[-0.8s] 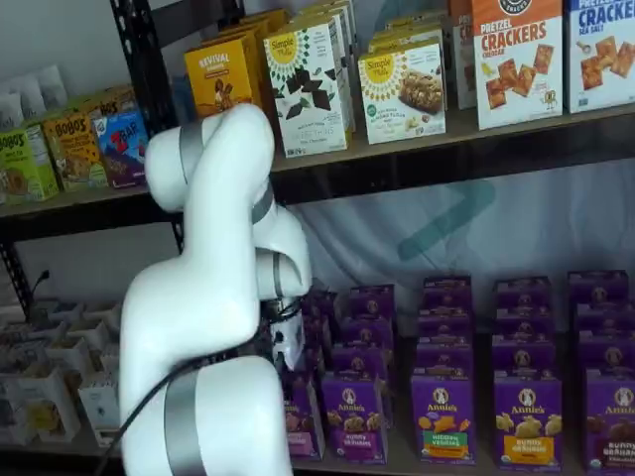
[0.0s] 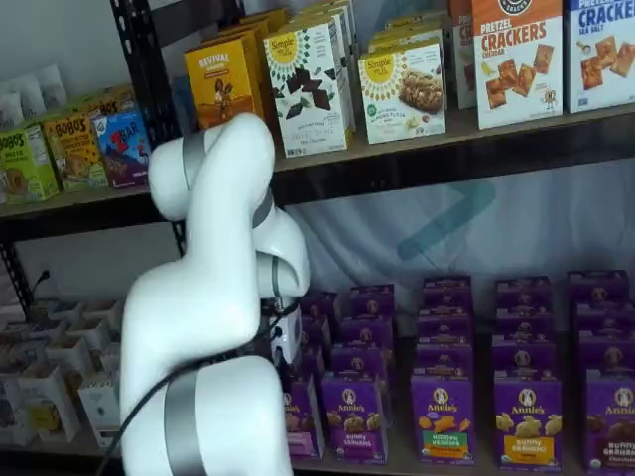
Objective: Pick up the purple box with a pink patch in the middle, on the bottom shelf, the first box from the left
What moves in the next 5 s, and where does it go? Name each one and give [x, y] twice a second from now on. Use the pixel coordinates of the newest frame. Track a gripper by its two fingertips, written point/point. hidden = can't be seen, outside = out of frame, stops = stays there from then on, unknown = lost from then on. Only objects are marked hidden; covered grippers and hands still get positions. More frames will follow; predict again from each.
purple box with pink patch: [292, 416] [292, 416] [292, 416] [292, 416] [292, 416] [292, 416] [292, 416] [290, 418] [289, 421] [286, 423] [280, 425]
gripper: [286, 388]/[297, 360] [291, 395]/[302, 368] [292, 403]/[303, 376] [293, 410]/[303, 383] [293, 411]/[302, 388] [293, 412]/[301, 393] [294, 411]/[300, 396] [295, 410]/[300, 397] [295, 409]/[299, 399] [293, 411]/[297, 400] [286, 411]/[291, 399]

